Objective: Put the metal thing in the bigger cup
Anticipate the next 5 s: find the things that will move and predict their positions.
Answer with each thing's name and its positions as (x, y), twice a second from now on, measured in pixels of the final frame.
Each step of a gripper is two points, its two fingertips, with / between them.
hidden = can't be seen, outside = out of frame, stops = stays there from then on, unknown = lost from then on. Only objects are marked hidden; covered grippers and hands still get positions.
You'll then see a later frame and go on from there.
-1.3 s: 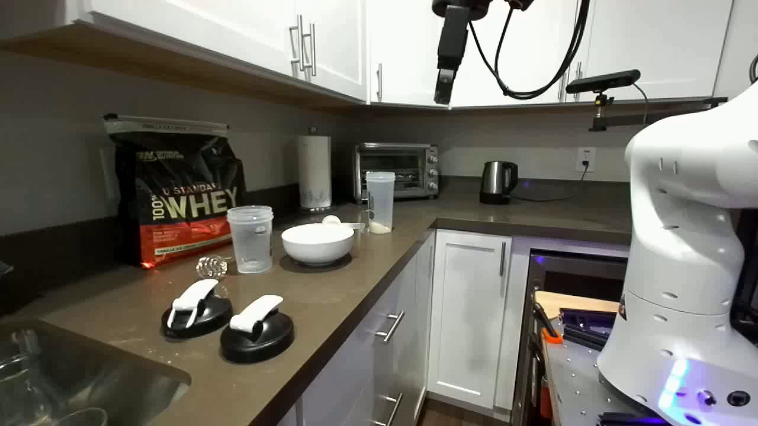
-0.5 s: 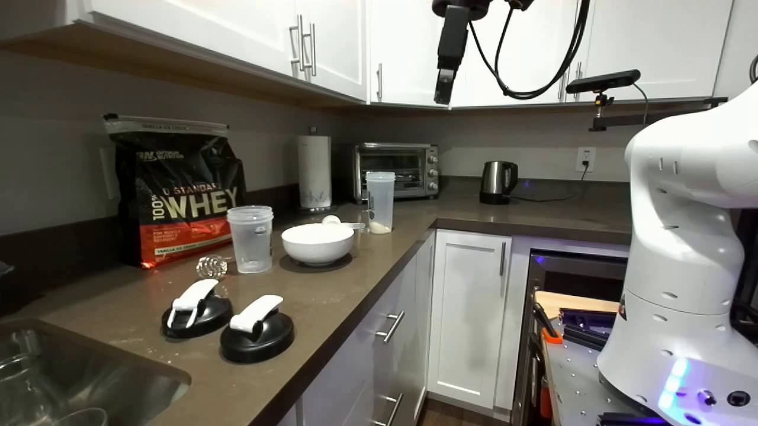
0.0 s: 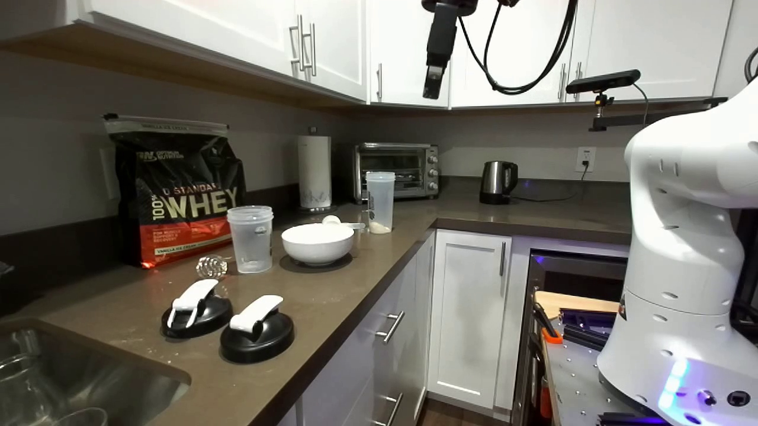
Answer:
gripper: (431, 99)/(430, 99) (397, 97)/(389, 98) (371, 103)/(358, 103) (361, 107)/(346, 107) (359, 107)/(343, 107) (333, 102)/(310, 101) (326, 123)/(297, 124) (326, 151)/(295, 153) (329, 170)/(299, 174) (319, 170)/(288, 173) (316, 177)/(286, 182)

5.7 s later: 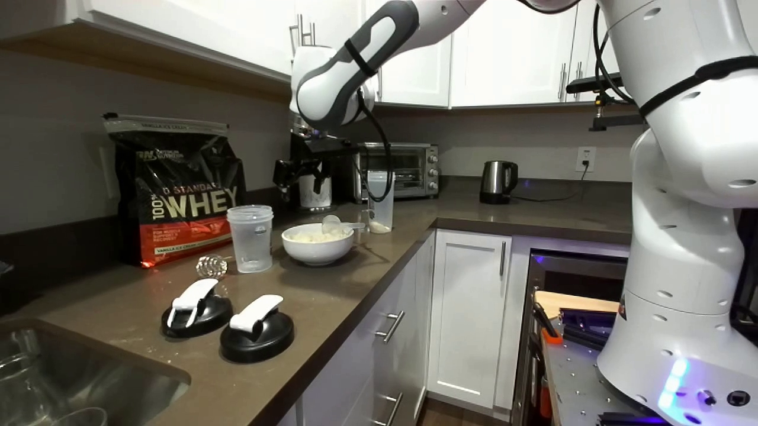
gripper: (315, 194)/(287, 200) (312, 205)/(284, 212) (311, 205)/(283, 213) (313, 213)/(286, 222) (310, 215)/(283, 224) (310, 220)/(283, 230) (311, 223)/(285, 233) (311, 227)/(287, 235) stops

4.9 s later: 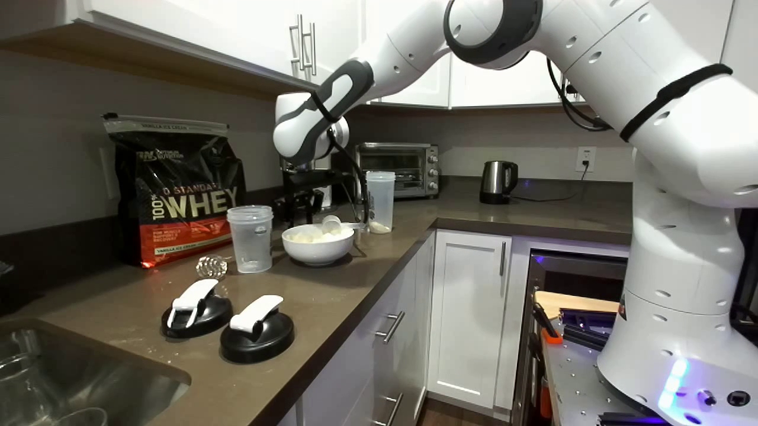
metal wire whisk ball: (301, 227) (300, 225) (301, 226) (302, 227) (304, 226) (305, 225) (306, 221) (309, 217) (312, 213) (317, 209) (319, 204)
gripper: (309, 227)/(292, 232) (308, 225)/(292, 230) (311, 225)/(289, 232) (311, 232)/(295, 238) (313, 231)/(296, 237) (313, 227)/(298, 232) (313, 223)/(298, 227) (315, 218)/(300, 222) (318, 215)/(304, 219) (324, 212)/(310, 215) (329, 209)/(314, 212)

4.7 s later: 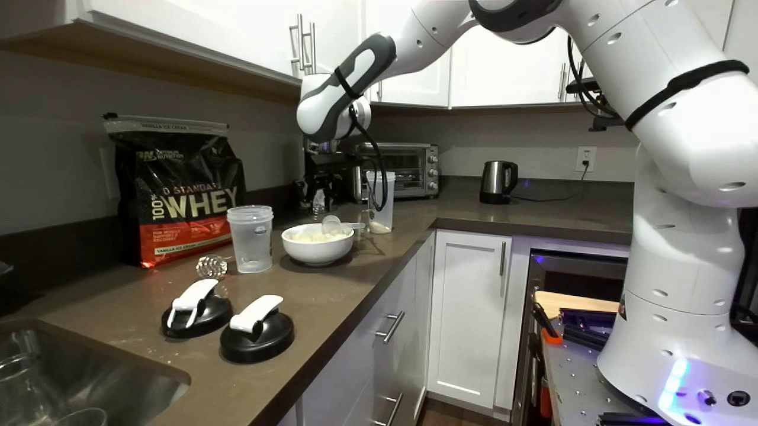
metal wire whisk ball: (319, 207) (319, 203) (320, 198) (322, 191) (323, 183) (330, 176) (337, 169) (344, 162) (349, 160) (354, 158) (362, 159)
gripper: (326, 211)/(312, 214) (329, 207)/(314, 210) (330, 199)/(315, 202) (331, 192)/(316, 194) (333, 184)/(318, 186) (340, 174)/(325, 175) (347, 167)/(333, 168) (352, 162)/(338, 163) (359, 160)/(345, 161) (364, 159)/(350, 160) (370, 158)/(357, 160)

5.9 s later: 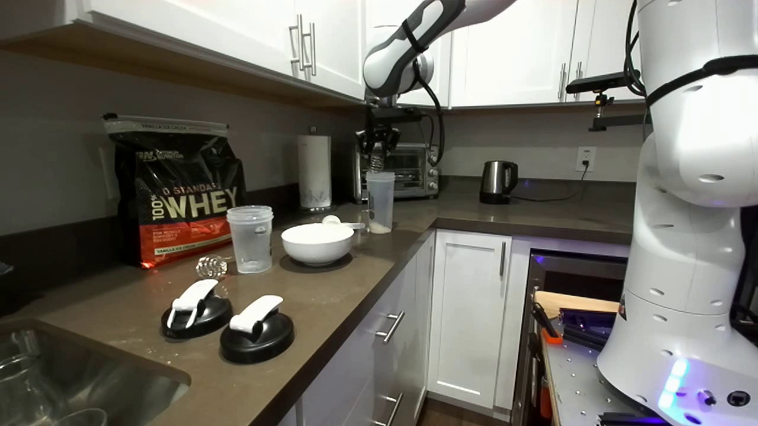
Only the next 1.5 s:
metal wire whisk ball: (377, 161) (378, 183) (379, 204) (380, 219)
gripper: (382, 164)/(369, 165) (389, 160)/(366, 163) (393, 153)/(367, 157) (393, 150)/(366, 154)

